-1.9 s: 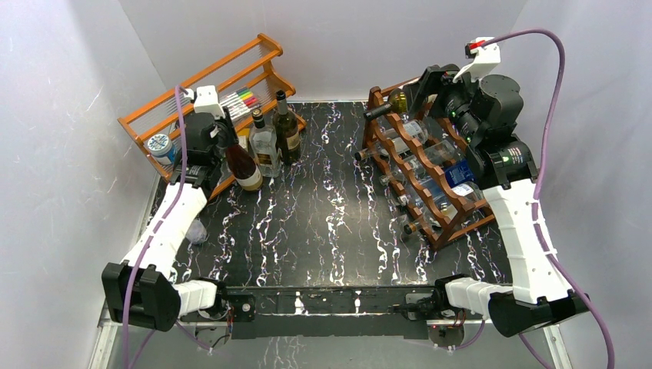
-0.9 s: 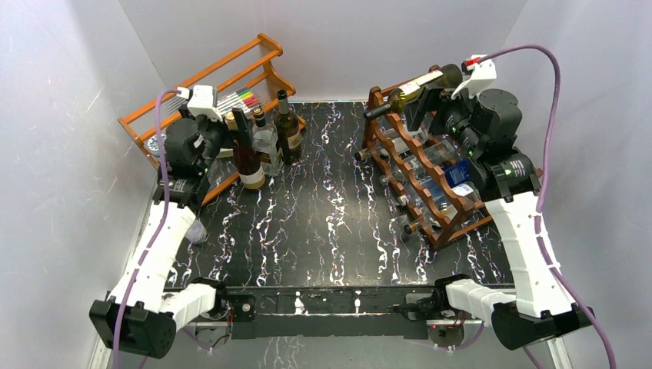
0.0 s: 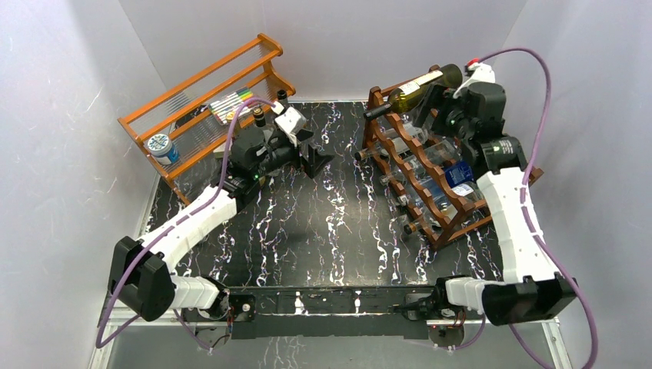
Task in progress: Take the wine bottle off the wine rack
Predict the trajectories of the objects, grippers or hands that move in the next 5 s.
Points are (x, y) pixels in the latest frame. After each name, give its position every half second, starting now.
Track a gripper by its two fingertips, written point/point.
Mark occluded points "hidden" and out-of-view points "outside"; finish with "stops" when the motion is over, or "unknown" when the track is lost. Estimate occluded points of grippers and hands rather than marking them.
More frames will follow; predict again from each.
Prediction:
dark green wine bottle: (418, 91) (418, 91) (418, 91) (418, 91) (418, 91) (418, 91) (418, 91) (420, 92) (426, 91) (433, 87) (419, 92)
robot's left gripper: (315, 134)/(334, 155) (310, 151)/(330, 173) stops
robot's right gripper: (413, 110)/(444, 118) (430, 88)/(450, 107) (431, 80)/(446, 102) (425, 80)/(434, 105) (421, 77)/(427, 103) (415, 76)/(419, 103) (413, 75)/(415, 99) (415, 74)/(415, 97) (421, 75)/(419, 98) (430, 72)/(426, 94) (433, 67)/(428, 90)

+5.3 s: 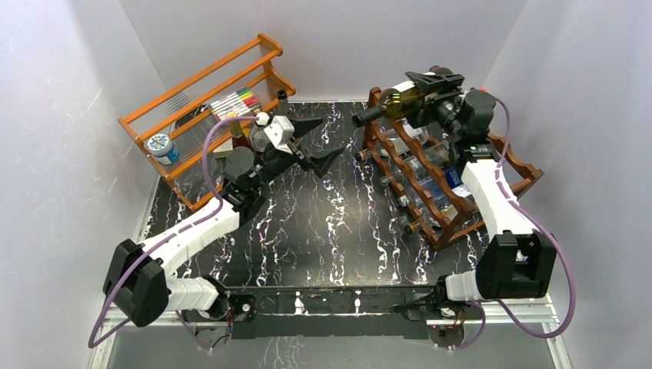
dark green wine bottle: (409, 97) (369, 106) (350, 110) (346, 112) (326, 112) (293, 119) (283, 167) (272, 200) (258, 199) (248, 186) (247, 185)
robot's left gripper: (324, 120)/(344, 146) (325, 110)/(345, 142) (325, 110)/(341, 133) (328, 112)/(333, 118) (315, 108)/(322, 115) (269, 98)/(278, 103) (278, 147)/(285, 150) (263, 164)/(270, 165) (232, 155)/(239, 155) (233, 147)/(240, 147) (231, 148)/(238, 148)
robot's right gripper: (406, 74)/(398, 100) (357, 85)/(348, 114) (342, 88)/(333, 117) (342, 85)/(330, 115) (350, 88)/(335, 120) (364, 87)/(352, 118) (347, 91)/(353, 107) (370, 103)/(397, 99) (387, 106)/(419, 99) (392, 107)/(425, 99) (392, 109)/(425, 102)

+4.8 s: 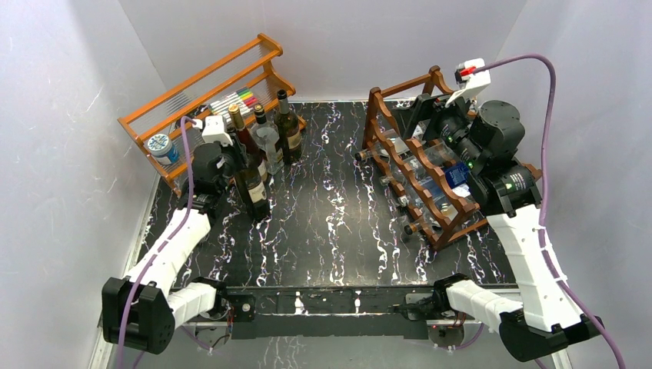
dark green wine bottle: (251, 187) (240, 184) (234, 177) stops
robot's left gripper: (234, 145)/(241, 145) (224, 148)/(231, 148) (218, 137)/(225, 136) (208, 145)/(231, 142) (200, 150)/(232, 146) (276, 140)/(297, 163) (292, 120)/(315, 137) (276, 125)/(303, 140) stops
robot's right gripper: (393, 109)/(426, 101) (391, 111)/(424, 103) (392, 111)/(425, 103) (390, 112)/(422, 105) (391, 127)/(423, 119) (375, 169)/(400, 147) (362, 205)/(372, 174) (378, 209)/(374, 182) (381, 194)/(375, 173) (384, 193)/(378, 172) (384, 186)/(379, 170)

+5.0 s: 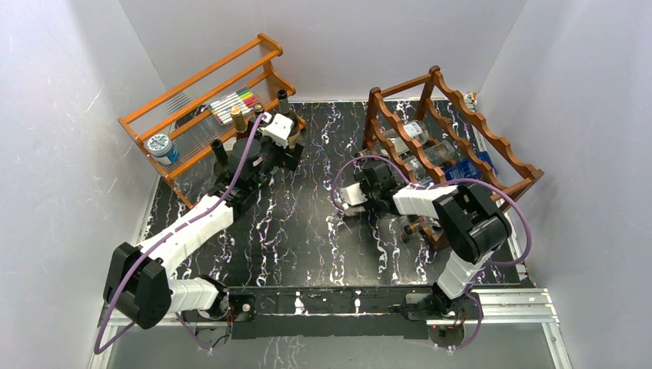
plain clear glass bottle: (426, 161) (425, 161) (412, 165) (395, 171) hidden hidden (325, 175) (307, 151) (304, 148) stops
robot's left gripper: (271, 128)/(299, 143) (271, 128)/(300, 143) (271, 128)/(299, 144) (271, 128)/(299, 144) (272, 129)/(300, 144) (276, 128)/(303, 145) (252, 121)/(284, 134) (238, 122)/(272, 133) stops
robot's right gripper: (384, 187)/(378, 168) (383, 183)/(380, 174) (376, 183)/(374, 173) (358, 187)/(357, 175) (337, 189)/(338, 176) (324, 175)/(328, 162) (318, 149)/(327, 141) (299, 123)/(309, 117) (293, 122)/(303, 116) (285, 128)/(305, 114) (311, 135)/(333, 109)

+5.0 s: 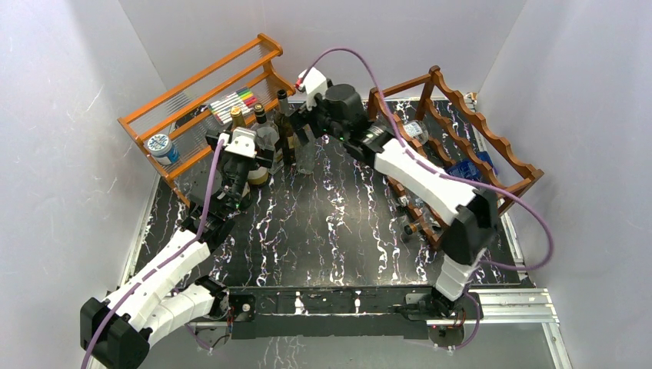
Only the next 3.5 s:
blue square bottle: (444, 181) (444, 181) (444, 181) (444, 181) (444, 181) (442, 182) (440, 182) (426, 187)
robot's right gripper: (291, 127)/(315, 107) (359, 192)/(365, 162) (396, 219)/(392, 197) (403, 219)/(398, 197) (405, 212)/(402, 191) (405, 207)/(404, 193) (398, 207)/(396, 194) (372, 215)/(369, 203)

